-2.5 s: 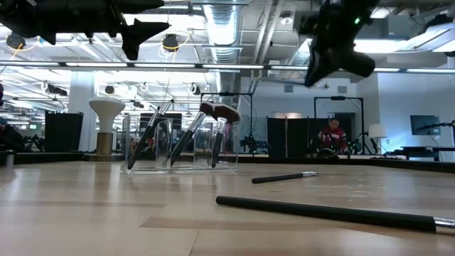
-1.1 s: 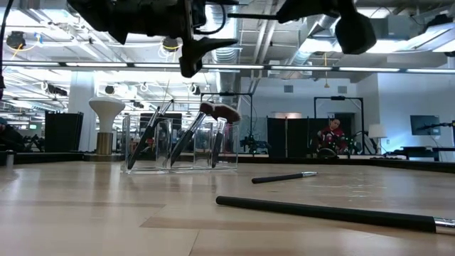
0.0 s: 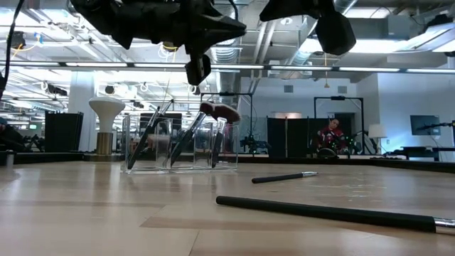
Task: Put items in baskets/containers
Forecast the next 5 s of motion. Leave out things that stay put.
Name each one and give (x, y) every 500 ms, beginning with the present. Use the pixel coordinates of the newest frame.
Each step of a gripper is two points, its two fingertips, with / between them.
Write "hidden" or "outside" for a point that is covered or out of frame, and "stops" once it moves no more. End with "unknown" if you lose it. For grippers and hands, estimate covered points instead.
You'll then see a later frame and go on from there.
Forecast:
black makeup brush with silver ferrule: (284, 177) (284, 177) (284, 177) (284, 177) (284, 177) (285, 177) (286, 176) (285, 159) (272, 82) (240, 31) (234, 31)
robot's left gripper: (242, 30)/(242, 28) (229, 1)/outside outside outside outside outside outside outside (202, 41)/(197, 12) (225, 48)/(223, 8) (224, 42)/(222, 25)
robot's right gripper: (262, 19)/(262, 19) (269, 66)/(269, 65) (267, 103)/(266, 104) (302, 132)/(297, 131) (302, 158)/(296, 156) (302, 165)/(295, 163) (313, 188)/(308, 187) (318, 171)/(317, 171) (274, 76)/(274, 76) (255, 34)/(255, 34) (252, 33)/(252, 33)

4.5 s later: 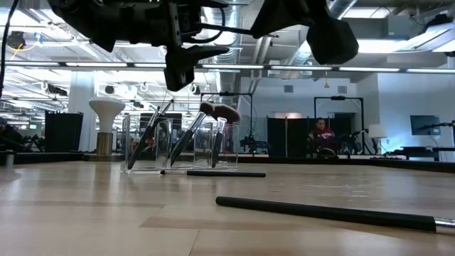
black makeup brush with silver ferrule: (240, 31) (234, 31) (232, 31) (219, 12) (208, 2) (198, 6) (194, 9) (198, 14) (201, 19) (202, 22) (202, 26)
robot's left gripper: (225, 48)/(223, 8) (224, 42)/(222, 25) (224, 36)/(224, 34) (227, 15)/(227, 14) outside (199, 5)/(199, 5) (198, 4)/(197, 3) (203, 29)/(202, 29) (201, 17)/(201, 16) stops
robot's right gripper: (255, 34)/(255, 34) (252, 33)/(252, 33) (250, 29)/(249, 29) (272, 43)/(274, 40) (291, 47)/(295, 48) outside outside outside outside outside outside

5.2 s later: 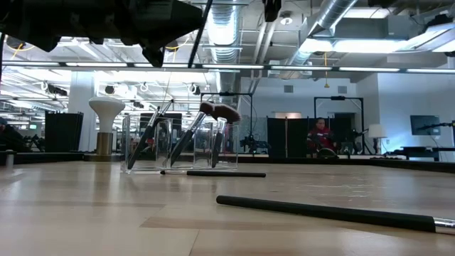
black makeup brush with silver ferrule: (202, 27) (204, 36) (208, 48) (207, 46) (202, 39) (200, 35) (200, 34) (197, 41) (176, 65) (159, 86) (152, 97)
robot's left gripper: (202, 19)/(200, 13) (200, 15)/(197, 3) (200, 32)/(198, 15) (202, 16)/outside (203, 10)/outside (203, 11)/outside (203, 8)/outside (202, 11)/(202, 10) (180, 49)/(180, 48) (170, 69)/(171, 69) (162, 84)/(162, 83)

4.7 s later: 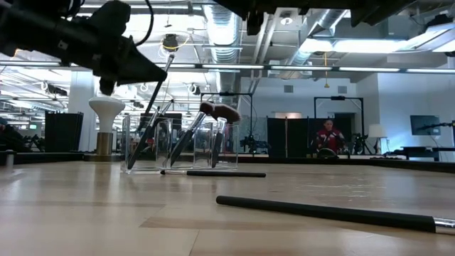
black makeup brush with silver ferrule: (156, 92) (150, 100) (145, 130) stops
robot's left gripper: (166, 76)/(166, 76) (161, 85)/(162, 83) (161, 86)/(162, 83) (164, 48)/(164, 45) (154, 5)/(152, 1) outside outside outside outside stops
robot's right gripper: outside outside outside (193, 10)/(195, 17) (202, 56)/(204, 60) (181, 112)/(185, 113) (192, 140)/(196, 139) (184, 161)/(189, 160) (189, 168)/(195, 167) (202, 178)/(207, 176) (214, 184)/(215, 183)

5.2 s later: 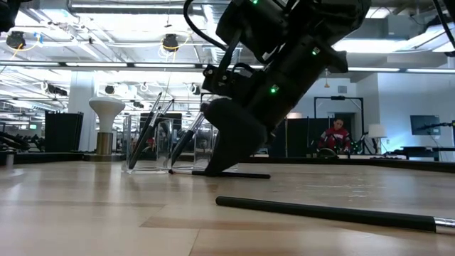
long thin black makeup brush: (220, 174) (214, 164) (218, 120) (260, 82) (297, 53) (300, 23) (290, 9) (283, 6) (282, 7) stops
robot's right gripper: (215, 184)/(216, 184) (208, 169)/(208, 168) (203, 121)/(203, 121) (246, 74)/(246, 74) (294, 49)/(294, 49) outside outside outside outside outside outside

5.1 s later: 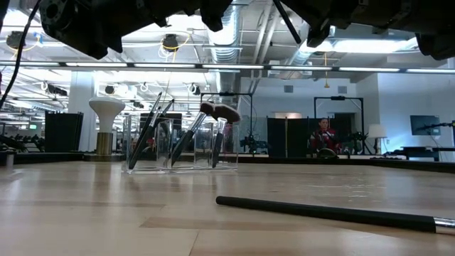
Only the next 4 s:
long thin black makeup brush: (279, 6) (280, 9) hidden (156, 30) (162, 67) (161, 98) (157, 116) (159, 127) (158, 131)
robot's left gripper: outside outside outside (161, 3)/(160, 1) (168, 70)/(168, 69) (171, 82)/(171, 81) (166, 89)/(166, 87) (167, 96)/(166, 90) (168, 96)/(168, 91)
robot's right gripper: outside outside (263, 4)/(263, 13) (262, 12)/(263, 23) (258, 19)/(260, 29) (257, 23)/(260, 31) stops

